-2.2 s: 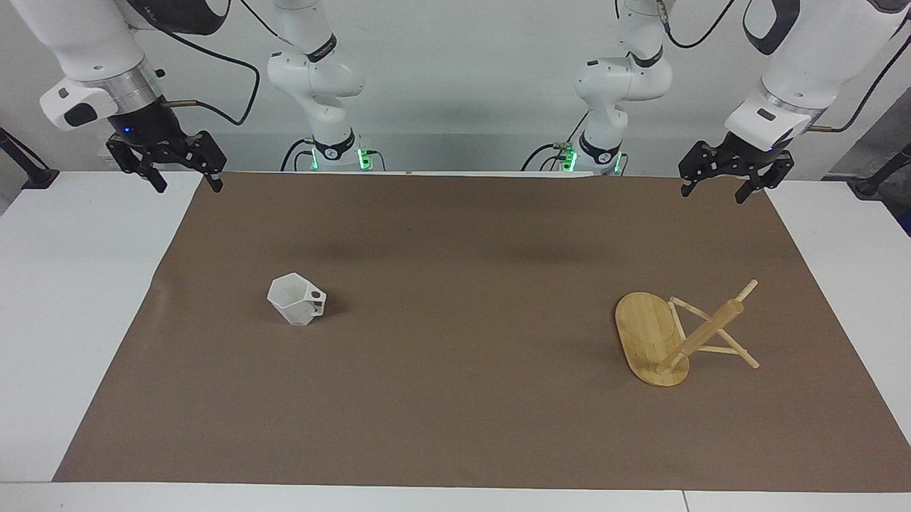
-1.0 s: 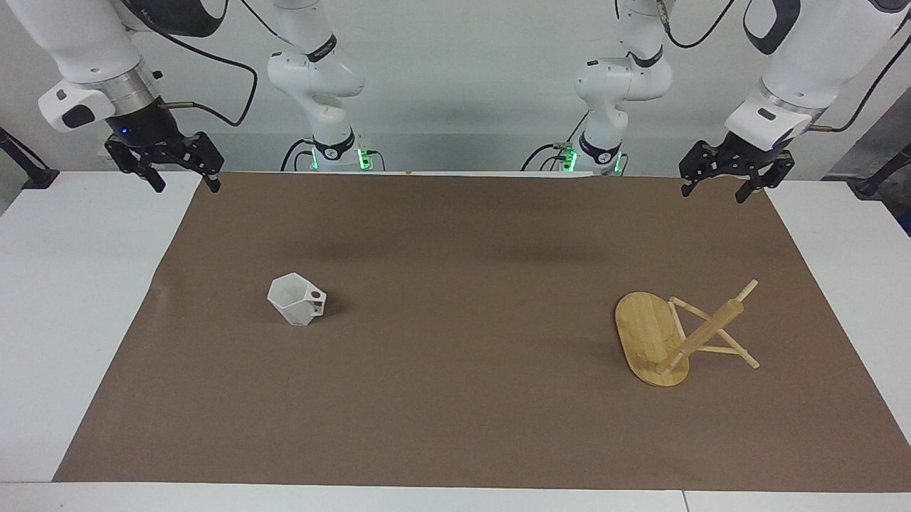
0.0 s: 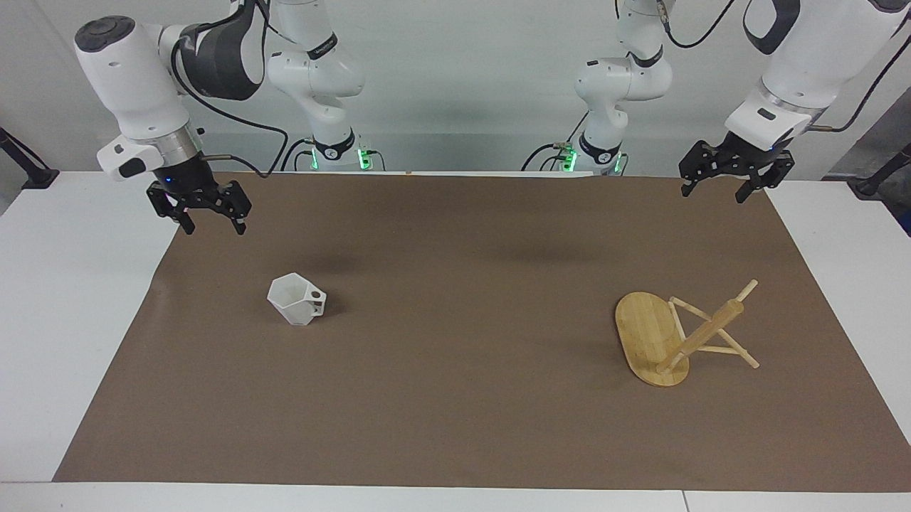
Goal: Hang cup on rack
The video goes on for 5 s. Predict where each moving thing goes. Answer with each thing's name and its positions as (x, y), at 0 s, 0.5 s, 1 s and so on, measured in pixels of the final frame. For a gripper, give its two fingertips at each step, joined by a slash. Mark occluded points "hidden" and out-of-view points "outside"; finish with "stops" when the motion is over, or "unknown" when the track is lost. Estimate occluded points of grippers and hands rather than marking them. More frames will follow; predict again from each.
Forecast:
white faceted cup: (296, 299) (296, 299) (296, 299) (296, 299) (290, 299) (286, 290) (272, 217) (327, 203) (414, 204) (494, 212) (524, 205)
robot's left gripper: (688, 192)/(739, 197) (688, 192)/(739, 197) (688, 192)/(739, 197) (688, 192)/(739, 197) (688, 192)/(739, 197) (688, 192)/(739, 197) (676, 191)/(727, 201) (647, 195)/(692, 221) (619, 187)/(650, 224) (591, 184)/(611, 222) (550, 195)/(567, 233)
robot's right gripper: (205, 263)/(250, 263) (228, 294)/(269, 297) (241, 293)/(281, 296) (251, 295)/(277, 297) (263, 296)/(270, 297) (250, 273)/(251, 273) (240, 216)/(242, 216) (306, 203)/(307, 203) (398, 210)/(399, 209) (473, 227)/(474, 227) (500, 210)/(501, 209)

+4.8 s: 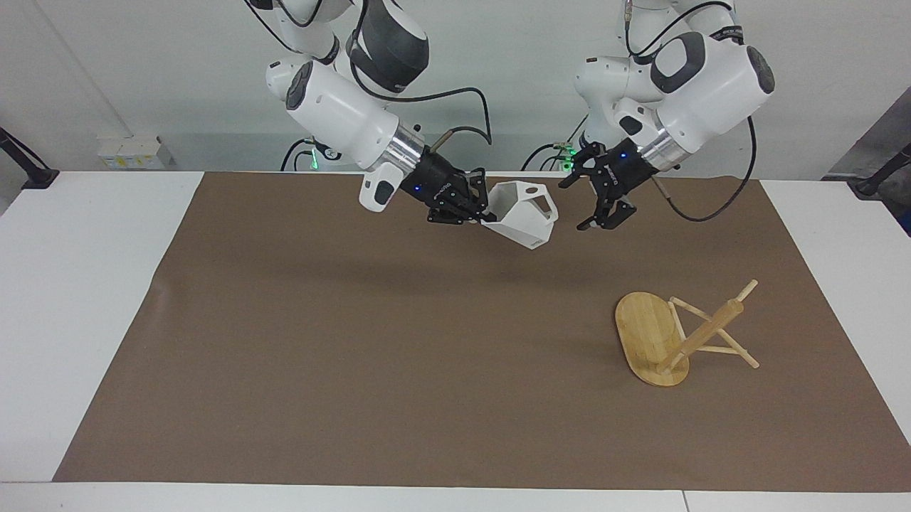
white faceted cup: (521, 213) (528, 196) (527, 195) (528, 193) (530, 193) (528, 193) (528, 194) (527, 201) (530, 204) (598, 249) (611, 266)
robot's left gripper: (565, 188)/(582, 227) (553, 200)/(570, 239) (548, 196)/(564, 235) (543, 192)/(560, 232) (531, 188)/(547, 228) (530, 196)/(543, 225) (530, 196)/(543, 225) (534, 201)/(548, 229) (549, 210)/(567, 237) (598, 233)/(625, 255) (603, 243)/(634, 258)
robot's right gripper: (491, 223)/(492, 222) (500, 206)/(501, 205) (498, 206)/(499, 205) (501, 205)/(502, 204) (499, 206)/(500, 205) (499, 205)/(500, 204) (498, 206)/(499, 205) (484, 212)/(506, 197) (441, 215)/(476, 189) (316, 225)/(359, 209) (198, 233)/(250, 228)

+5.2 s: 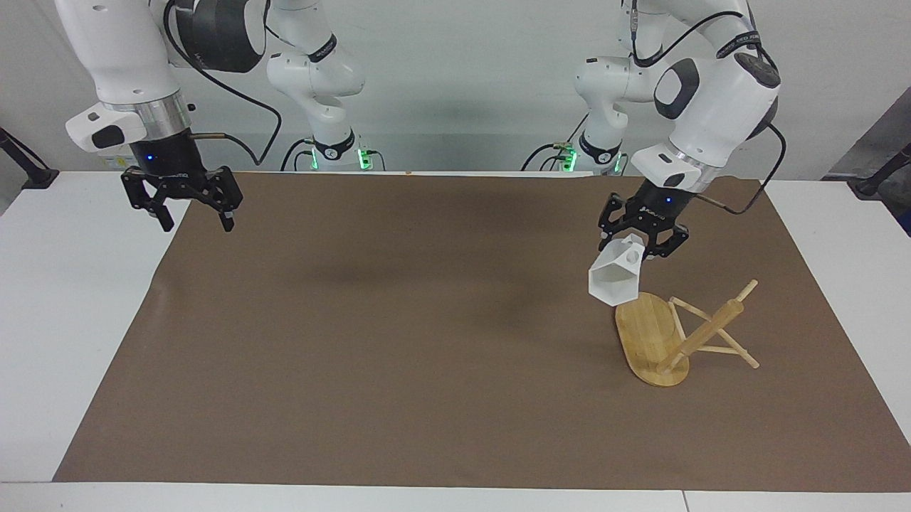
white faceted cup: (616, 272) (625, 297) (648, 307) (664, 310) (675, 315) (685, 338) (679, 329) stops
robot's left gripper: (604, 249)/(635, 264) (605, 274)/(636, 285) (623, 285)/(654, 294) (635, 289)/(665, 295) (645, 290)/(673, 293) (644, 277)/(684, 282) (668, 237)/(713, 242) (689, 186)/(741, 193) (692, 186)/(746, 193) (679, 179)/(733, 188) (679, 173)/(733, 181)
robot's right gripper: (169, 227)/(226, 227) (153, 211)/(209, 217) (174, 180)/(227, 187) (172, 175)/(228, 178) (172, 175)/(227, 178) (189, 179)/(242, 179) stops

